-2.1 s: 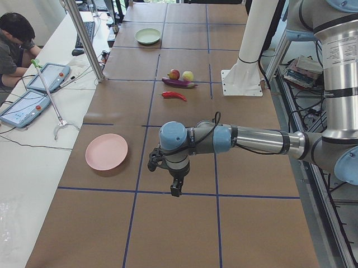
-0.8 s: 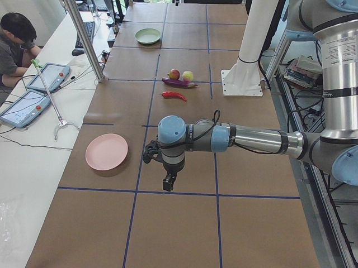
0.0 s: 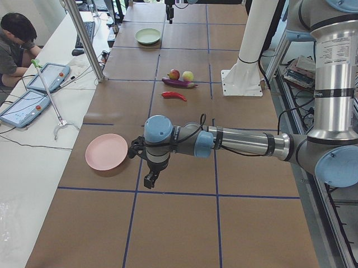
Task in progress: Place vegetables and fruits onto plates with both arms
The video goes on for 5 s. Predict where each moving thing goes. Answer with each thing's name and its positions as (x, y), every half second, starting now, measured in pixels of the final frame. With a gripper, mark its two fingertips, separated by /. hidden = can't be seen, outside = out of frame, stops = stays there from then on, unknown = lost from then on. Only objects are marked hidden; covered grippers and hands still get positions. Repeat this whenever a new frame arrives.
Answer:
yellow-green peach: (188, 76) (188, 76) (188, 76) (188, 76) (187, 76) (175, 61) (162, 47) (149, 33) (151, 32) (153, 33) (156, 34)
robot's right gripper: (172, 41)/(169, 37) (176, 67)/(175, 60) (183, 76)/(181, 68) (187, 80)/(184, 72) (187, 79)/(185, 72) (182, 59)/(180, 53) (164, 39)/(160, 33) (149, 35)/(145, 30) (151, 31)/(149, 26) (153, 34)/(152, 30) (153, 34)/(151, 29)

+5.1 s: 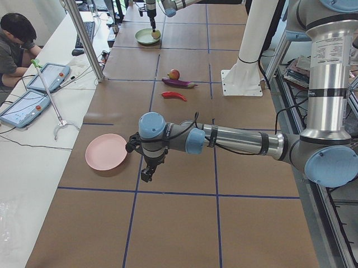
purple eggplant: (179, 83) (179, 83) (179, 83) (179, 83) (179, 83) (179, 83) (179, 83) (167, 88) (142, 97) (118, 123) (104, 150)
robot's left gripper: (149, 179)/(161, 162) (145, 156)/(155, 141) (151, 120)/(158, 107) (172, 94)/(176, 84) (181, 86)/(184, 77) (182, 89)/(184, 80) (183, 89)/(185, 84) (175, 84)/(175, 82) (145, 97)/(145, 94) (119, 136)/(119, 132) (111, 155)/(112, 151)
robot's right gripper: (153, 33)/(151, 28) (156, 22)/(155, 17) (170, 14)/(169, 9) (174, 11)/(174, 7) (178, 6)/(177, 1) stops

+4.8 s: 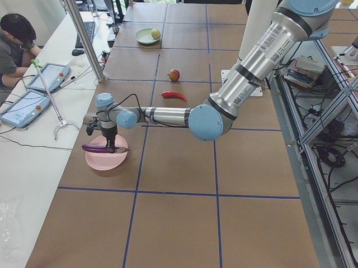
red pomegranate: (174, 75) (174, 75) (174, 75) (174, 75) (174, 75) (174, 75) (174, 75) (174, 75) (165, 65) (156, 54) (149, 46)
robot's left gripper: (112, 153)/(113, 150) (109, 156)/(113, 147) (107, 157)/(113, 142) (117, 151)/(124, 136) (132, 145)/(140, 131) (135, 145)/(142, 131) stops
robot's right gripper: (179, 4)/outside (177, 5)/(176, 0) (172, 13)/(169, 8) (167, 26)/(165, 21) (171, 44)/(169, 39) (175, 62)/(174, 55) (172, 75)/(172, 66) (173, 79)/(172, 70) (173, 81)/(172, 73) (162, 72)/(162, 65) (146, 47)/(144, 41)

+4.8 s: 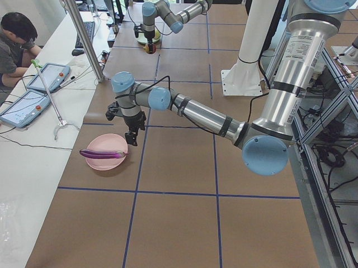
red pomegranate: (150, 48) (147, 43) (145, 38) stops
red chili pepper: hidden hidden hidden hidden hidden hidden hidden hidden (173, 95) (167, 99) (148, 115)
robot's left gripper: (135, 145)/(143, 131) (135, 145)/(143, 131) (136, 145)/(143, 131) (136, 146)/(143, 131) (140, 143)/(147, 129) (152, 126)/(158, 114) (163, 105)/(167, 95) (170, 98)/(172, 89) (169, 99)/(170, 91) (164, 96)/(164, 93) (137, 111)/(137, 108)
robot's right gripper: (151, 56)/(150, 50) (142, 41)/(140, 36) (144, 42)/(142, 37) (145, 39)/(142, 34) (142, 27)/(140, 22) (154, 16)/(153, 12) (174, 9)/(173, 5) (179, 7)/(178, 3) stops

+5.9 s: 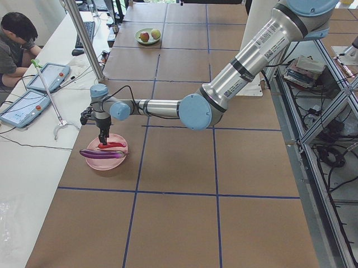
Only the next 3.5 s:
robot's left gripper: (106, 145)/(107, 139) (107, 153)/(114, 140) (118, 171)/(126, 155) (134, 177)/(142, 160) (157, 195)/(162, 174) (173, 209)/(177, 188) (175, 212)/(179, 191) (176, 212)/(179, 191)

